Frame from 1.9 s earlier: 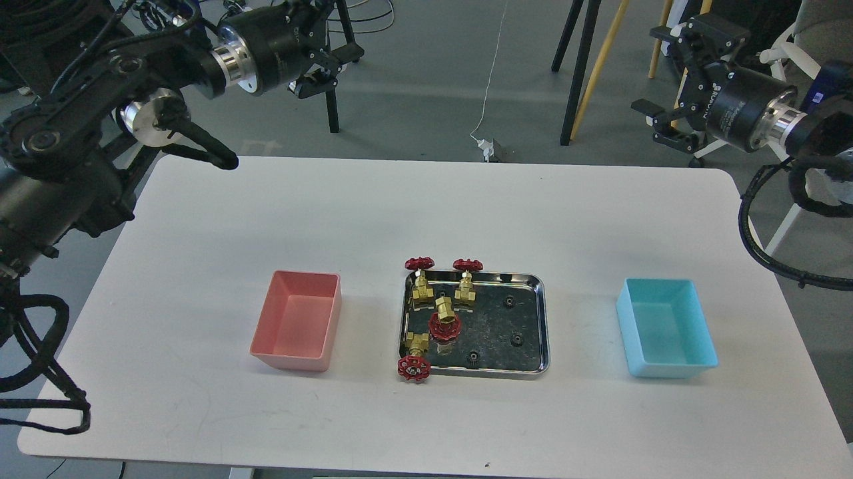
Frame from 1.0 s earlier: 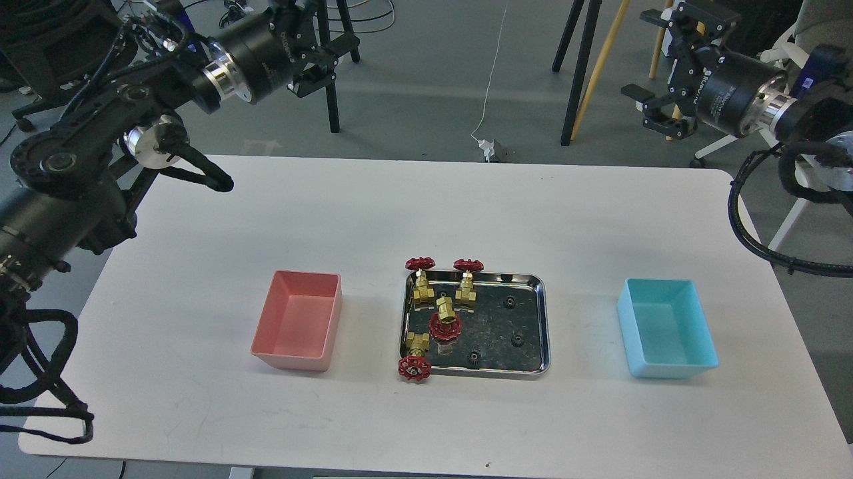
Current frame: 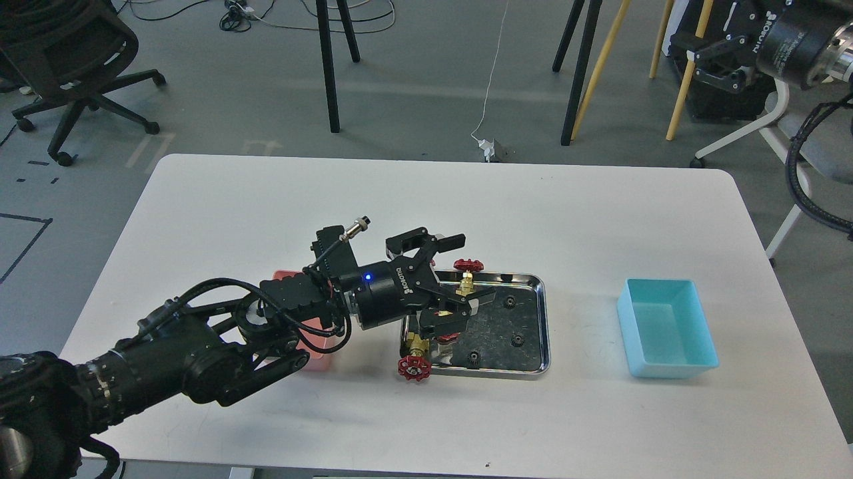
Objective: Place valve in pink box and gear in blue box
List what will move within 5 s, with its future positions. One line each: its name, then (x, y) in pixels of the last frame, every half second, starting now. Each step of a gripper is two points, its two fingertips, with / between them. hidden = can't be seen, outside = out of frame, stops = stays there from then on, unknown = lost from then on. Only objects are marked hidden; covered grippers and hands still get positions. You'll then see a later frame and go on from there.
brass valve with red handwheel: (445, 321) (445, 321) (445, 321) (446, 319) (447, 319) (455, 296) (395, 246) (324, 259) (295, 301) (286, 338) (285, 342)
robot's left gripper: (488, 293)/(459, 246) (486, 315)/(456, 276) (463, 318)/(436, 283) (460, 325)/(436, 293) (454, 311)/(447, 302) (472, 290)/(466, 283) (384, 225)/(377, 219) (311, 259)/(304, 253) (297, 307)/(269, 285) (288, 236)/(251, 220) outside
robot's right gripper: outside/(676, 30) outside/(680, 38) outside/(680, 43) outside/(681, 42) outside/(678, 50) outside/(686, 49) outside/(677, 33) outside outside outside (579, 21)/(612, 62)

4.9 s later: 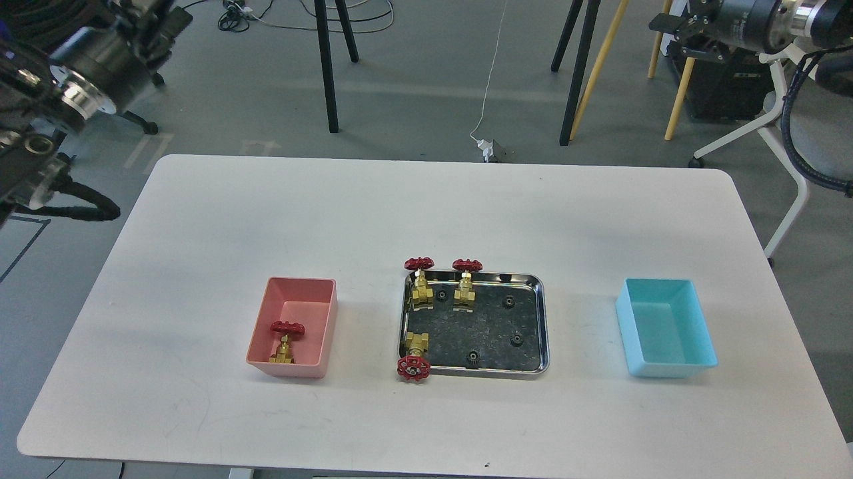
small black gear: (517, 339) (517, 339) (517, 339) hidden hidden hidden hidden hidden hidden hidden (673, 294)
robot's right gripper: outside/(635, 32) (496, 254)/(540, 238) (507, 340)/(539, 305) (489, 347)/(520, 315) (500, 356)/(527, 325) (500, 348)/(516, 329) (491, 349)/(504, 333) (497, 349)/(510, 333) (502, 345)/(507, 339) (502, 269)/(507, 266) (671, 294)/(678, 291)

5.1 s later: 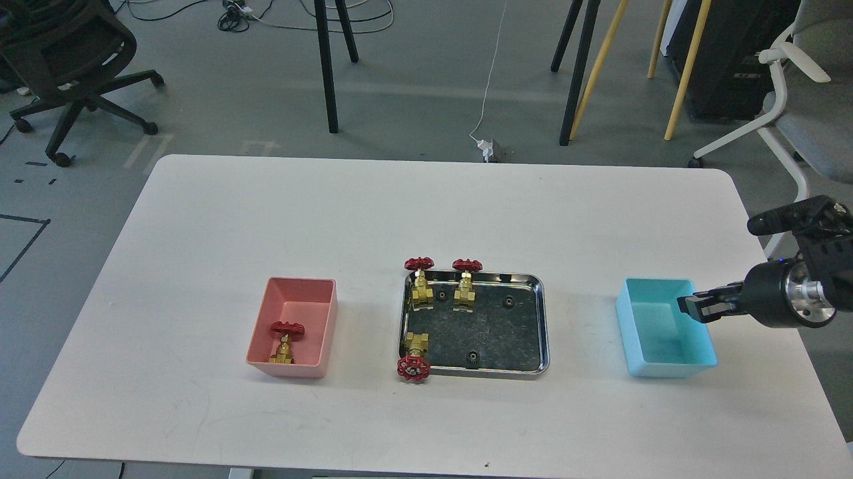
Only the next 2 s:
small black gear: (685, 306) (659, 327) (644, 336) stops
robot's right gripper: (683, 306)/(690, 304) (659, 312)/(691, 302) (614, 234)/(652, 231) (607, 45)/(619, 86) unknown

